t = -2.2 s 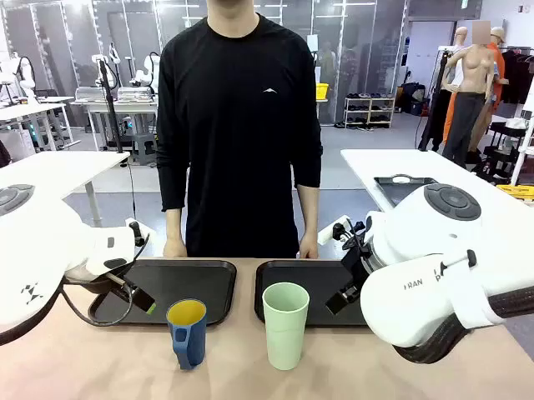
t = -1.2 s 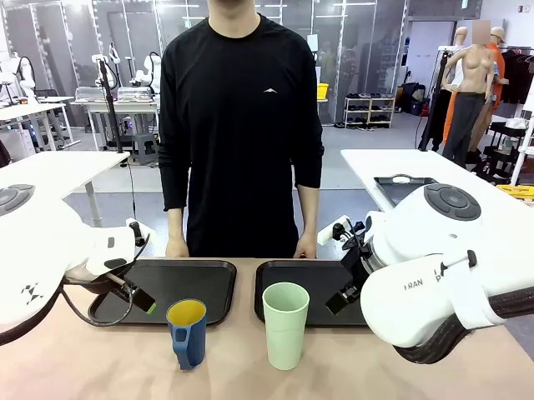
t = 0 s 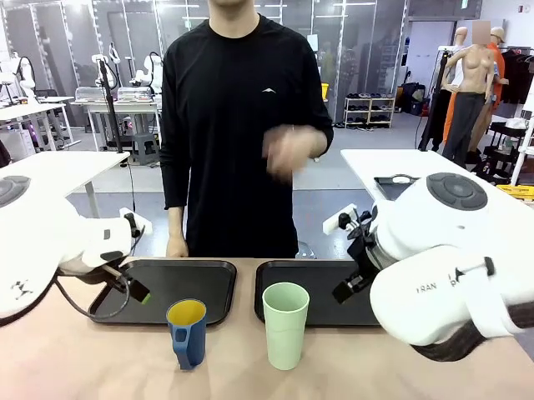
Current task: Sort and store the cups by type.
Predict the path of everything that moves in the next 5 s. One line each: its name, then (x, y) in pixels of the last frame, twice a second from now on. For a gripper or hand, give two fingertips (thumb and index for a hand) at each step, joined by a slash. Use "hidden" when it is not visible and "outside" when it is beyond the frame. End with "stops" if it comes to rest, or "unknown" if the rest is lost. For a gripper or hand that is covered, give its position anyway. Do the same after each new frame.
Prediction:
hand on the right: (266, 155)/(281, 179) (283, 206)/(292, 222) (300, 258)/(302, 266) (302, 258)/(303, 266) (302, 259)/(303, 267) (301, 259)/(303, 267) (296, 248)/(300, 256) (284, 131)/(295, 132) (265, 186)/(285, 208) (255, 214)/(276, 242) (258, 216)/(278, 245)
robot's left gripper: (145, 299)/(118, 280) (133, 265)/(97, 247) (143, 260)/(106, 241) (125, 257)/(87, 241) (88, 272)/(51, 263) (92, 286)/(57, 278) stops
robot's right gripper: (368, 277)/(339, 297) (388, 245)/(348, 264) (388, 238)/(346, 258) (408, 234)/(365, 251) (461, 248)/(418, 259) (456, 281)/(417, 290) stops

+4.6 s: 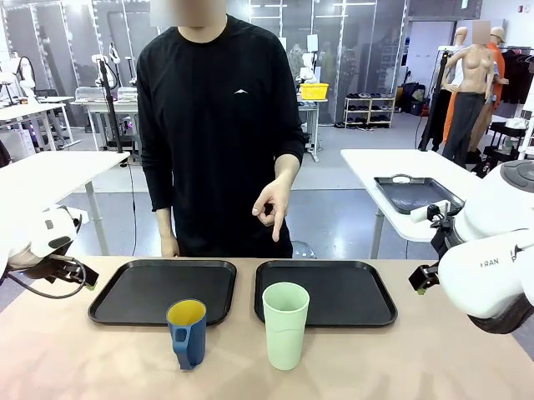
hand on the left: (178, 259)/(173, 268) (185, 262)/(181, 271) (189, 263)/(185, 272) stops
robot's right gripper: (459, 280)/(420, 290) (459, 280)/(420, 290) (450, 271)/(415, 286) (437, 256)/(423, 288) (436, 263)/(446, 303) (433, 264)/(448, 304) (429, 268)/(445, 308) (379, 295)/(398, 335) (348, 306)/(361, 346) (325, 303)/(330, 336) (322, 298)/(327, 329)

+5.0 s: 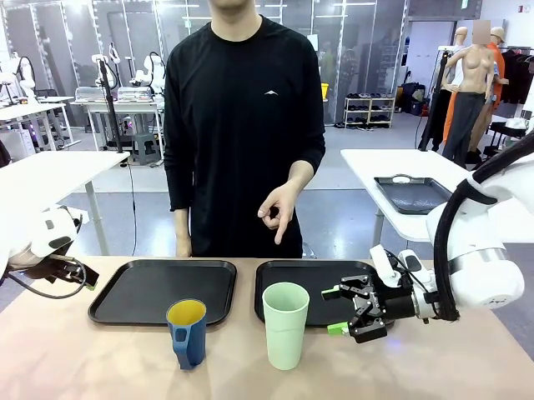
light green cup: (285, 325) (285, 325) (285, 325) (285, 325) (285, 325) (284, 323) (283, 321) (283, 315) (289, 295) stops
hand on the right: (259, 215)/(277, 243) (260, 215)/(278, 244) (259, 217)/(278, 245) (259, 217)/(278, 247) (259, 218)/(278, 248) (261, 218)/(279, 247) (261, 214)/(260, 222) (305, 252)/(310, 255) stops
robot's right gripper: (322, 298)/(327, 329) (315, 306)/(322, 338) (300, 318)/(309, 349) (289, 318)/(299, 348) (277, 315)/(285, 344) (270, 317)/(277, 344) (268, 321)/(271, 336) (270, 308)/(275, 333) (274, 290)/(280, 317) stops

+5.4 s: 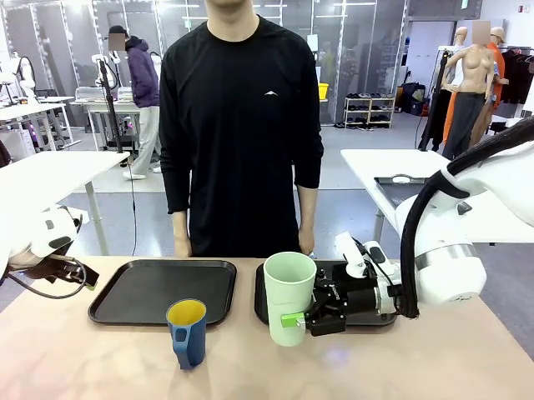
light green cup: (289, 298) (289, 298) (289, 298) (289, 298) (293, 294) (296, 290) (301, 285) (310, 269) (319, 254) (320, 259) (318, 267)
hand on the right: (300, 252)/(306, 256) (294, 194)/(302, 194) (288, 135)/(298, 133) (281, 76)/(294, 72) (275, 126)/(290, 133) (269, 176)/(286, 195) (264, 217)/(283, 244) stops
robot's right gripper: (275, 292)/(280, 320) (275, 292)/(280, 320) (275, 292)/(280, 320) (275, 292)/(280, 320) (275, 292)/(280, 320) (275, 292)/(280, 320) (291, 279)/(294, 304) (310, 249)/(308, 265) (315, 243)/(312, 258) (314, 257)/(310, 272) (312, 264)/(307, 279)

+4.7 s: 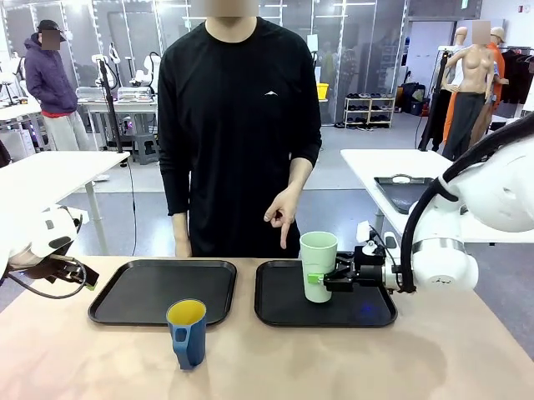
hand on the left: (191, 266)/(186, 275) (191, 266)/(186, 275) (191, 266)/(186, 275) (191, 266)/(186, 275) (191, 266)/(186, 275) (192, 265)/(186, 275) (192, 265)/(187, 274) (192, 265)/(187, 274) (191, 264)/(186, 273) (190, 256)/(183, 263) (191, 224)/(180, 233)
hand on the right: (266, 219)/(284, 248) (265, 219)/(283, 248) (266, 220)/(280, 246) (267, 220)/(277, 244) (274, 227)/(282, 248) (284, 240)/(291, 255) (295, 252)/(301, 263) (299, 257)/(305, 266) stops
robot's right gripper: (313, 263)/(308, 277) (313, 264)/(308, 280) (316, 263)/(310, 280) (324, 267)/(320, 284) (342, 271)/(339, 288) (348, 270)/(345, 288) (348, 270)/(344, 288) (348, 270)/(344, 288) (348, 270)/(344, 288) (368, 268)/(364, 291) (430, 272)/(435, 305)

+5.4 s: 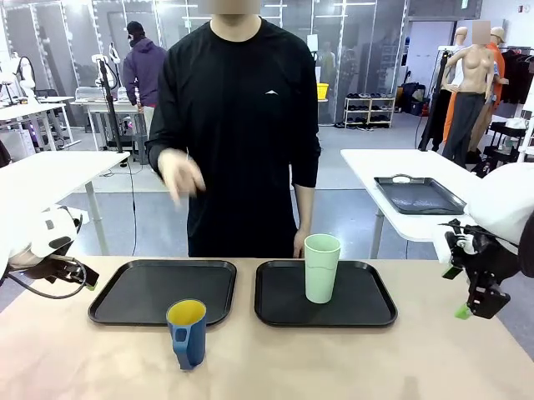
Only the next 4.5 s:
hand on the left: (192, 193)/(178, 206) (194, 233)/(188, 266) (196, 235)/(189, 267) (201, 236)/(192, 268) (205, 236)/(194, 269) stops
hand on the right: (295, 256)/(302, 262) (292, 247)/(296, 250) (289, 248)/(293, 252) (296, 252)/(301, 259) (302, 256)/(307, 263) stops
robot's left gripper: (93, 286)/(58, 278) (93, 286)/(58, 278) (93, 286)/(58, 278) (94, 290)/(61, 279) (64, 321)/(59, 290) (62, 329)/(82, 293) (54, 338)/(80, 302) (59, 339)/(83, 303) (101, 343)/(117, 307) (127, 334)/(139, 298)

